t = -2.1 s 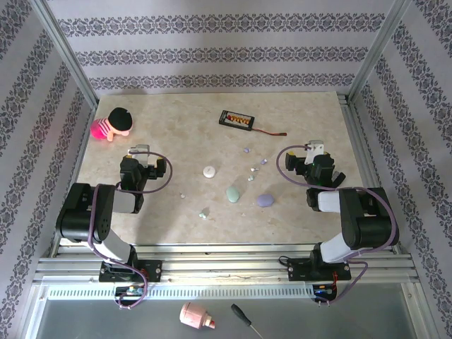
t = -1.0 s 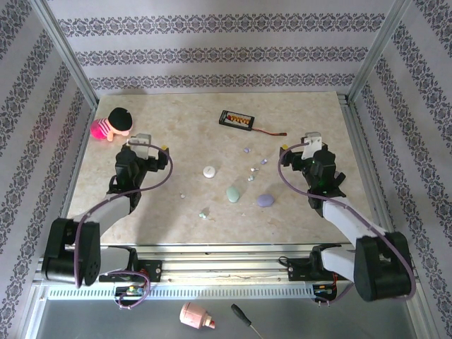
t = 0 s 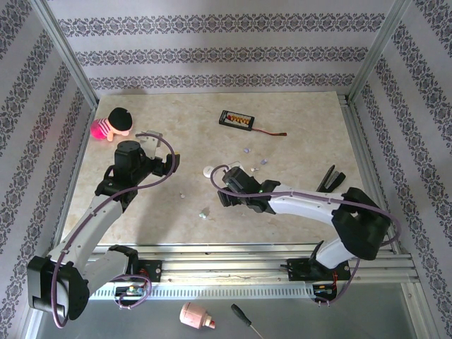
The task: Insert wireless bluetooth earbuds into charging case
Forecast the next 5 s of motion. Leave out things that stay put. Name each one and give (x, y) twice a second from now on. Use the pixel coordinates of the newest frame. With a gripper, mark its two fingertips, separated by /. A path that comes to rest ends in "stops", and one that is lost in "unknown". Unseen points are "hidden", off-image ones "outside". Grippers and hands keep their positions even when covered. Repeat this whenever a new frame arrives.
robot's left gripper: (151, 144)/(176, 152) (152, 145)/(176, 153) (152, 145)/(177, 154) (168, 149)/(188, 164) (202, 170)/(210, 190) (216, 176)/(217, 190) (218, 178)/(218, 193) (219, 182)/(219, 192) stops
robot's right gripper: (223, 194)/(242, 186) (225, 199)/(239, 194) (228, 200)/(237, 196) (223, 195)/(229, 189) (223, 188)/(225, 181) (222, 191)/(223, 185) (222, 190)/(222, 184) (222, 189)/(222, 183) (221, 189)/(221, 183) (221, 189)/(221, 184) (221, 190)/(221, 178)

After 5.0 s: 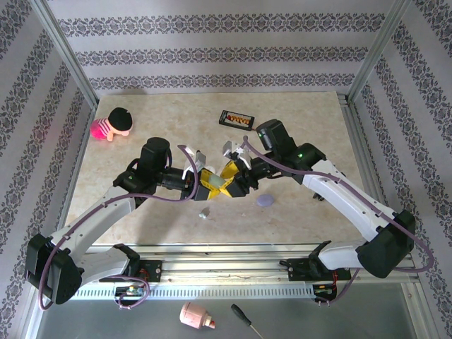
mint green charging case: (218, 182) (217, 182) (218, 180) (219, 177) (220, 175) (220, 174) (220, 173) (220, 171) stops
robot's left gripper: (220, 184)/(219, 191) (220, 185)/(219, 192) (220, 183)/(220, 190) (222, 177)/(222, 185) (222, 176)/(222, 184) (222, 175)/(222, 183) (222, 175)/(222, 183) (222, 175)/(222, 183) (222, 170)/(222, 187) stops
robot's right gripper: (221, 190)/(221, 178) (223, 181)/(225, 166) (224, 174)/(231, 156) (228, 173)/(236, 151) (223, 178)/(230, 157) (222, 181)/(229, 158) (225, 173)/(231, 157) (226, 169)/(227, 165) (228, 164)/(228, 164) (228, 159)/(228, 159) (227, 164)/(227, 164)

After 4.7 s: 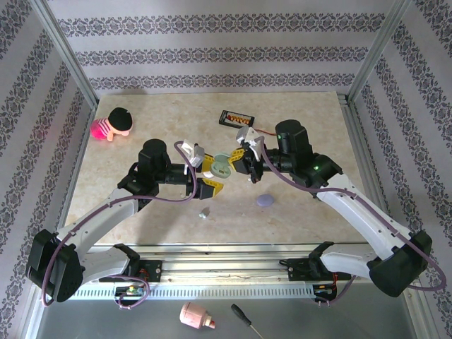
mint green charging case: (221, 167) (220, 169) (220, 169) (221, 168) (222, 167) (223, 165) (220, 160) stops
robot's left gripper: (222, 167)/(224, 186) (222, 169)/(223, 182) (222, 168)/(224, 182) (222, 169)/(223, 181) (223, 171)/(223, 179) (224, 167)/(225, 176) (220, 163)/(222, 171) stops
robot's right gripper: (227, 161)/(227, 161) (226, 165)/(226, 165) (226, 165)/(226, 164) (226, 164)/(227, 164) (225, 168)/(228, 160) (237, 165)/(246, 148) (260, 146)/(272, 145) (253, 166)/(259, 169) (250, 174)/(255, 177) (248, 174)/(253, 177) (246, 173)/(249, 175)

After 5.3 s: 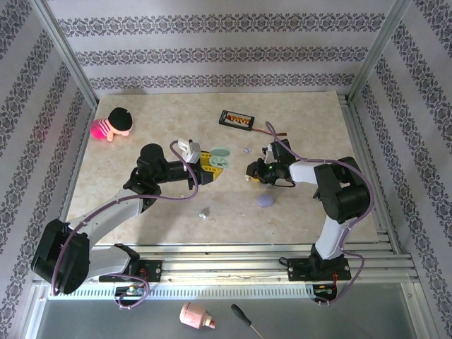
mint green earbud: (248, 178) (249, 179) (250, 179) hidden hidden hidden (229, 159) (228, 161) (227, 161) (230, 151) (229, 151)
robot's right gripper: (245, 174)/(249, 176) (246, 174)/(248, 176) (249, 175)/(250, 176) (267, 174)/(269, 175) (264, 170)/(265, 170) (244, 157)/(245, 157) (230, 157)/(230, 157) (229, 159)/(229, 159) (228, 160)/(231, 156) (231, 149)/(239, 148) (226, 149)/(233, 150)

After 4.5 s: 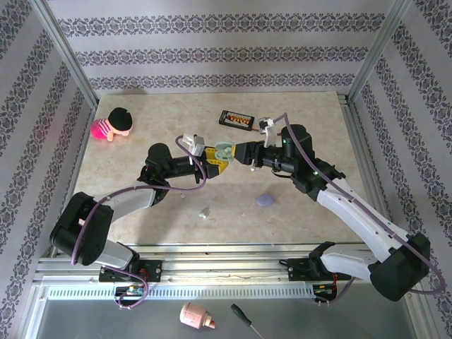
mint green charging case: (225, 152) (224, 152) (223, 151) (223, 151) (211, 144) (207, 146) (207, 147) (207, 148) (206, 148) (204, 149) (200, 150)
mint green earbud: (230, 151) (229, 151) (228, 151) (230, 152) (243, 157) hidden hidden hidden (261, 182) hidden hidden
robot's left gripper: (225, 155)/(227, 162) (225, 154)/(227, 161) (225, 154)/(227, 161) (224, 153)/(226, 161) (213, 148)/(215, 154) (208, 149)/(211, 156) (208, 150)/(211, 157) (208, 151)/(211, 158) (206, 151)/(210, 157) stops
robot's right gripper: (231, 149)/(240, 148) (226, 149)/(233, 150) (228, 148)/(233, 149) (231, 149)/(234, 149) (244, 154)/(247, 154) (265, 181)/(267, 182) (262, 186)/(269, 188) (256, 184)/(264, 187) (258, 176)/(267, 178) (257, 184)/(267, 184) (264, 186)/(272, 185)

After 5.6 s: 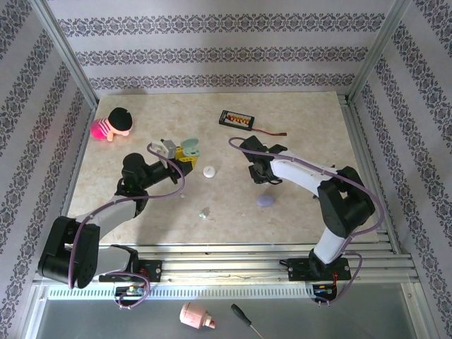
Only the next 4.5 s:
mint green charging case: (190, 148) (179, 144) (179, 145) (180, 145) (182, 145) (194, 148) (203, 151) (206, 153) stops
mint green earbud: hidden (266, 183) (266, 183) hidden hidden hidden hidden (210, 158) stops
robot's left gripper: (191, 150)/(195, 156) (180, 146)/(186, 152) (181, 147)/(186, 152) (181, 147)/(186, 152) (182, 148)/(187, 154) (196, 152)/(200, 158) (205, 154)/(208, 161) (207, 156)/(209, 164) stops
robot's right gripper: (260, 176)/(269, 174) (259, 180)/(265, 177) (260, 181)/(264, 179) (262, 183)/(266, 180) (264, 182)/(266, 180) (247, 164)/(250, 163) (219, 154)/(221, 153) (212, 156)/(214, 155) stops

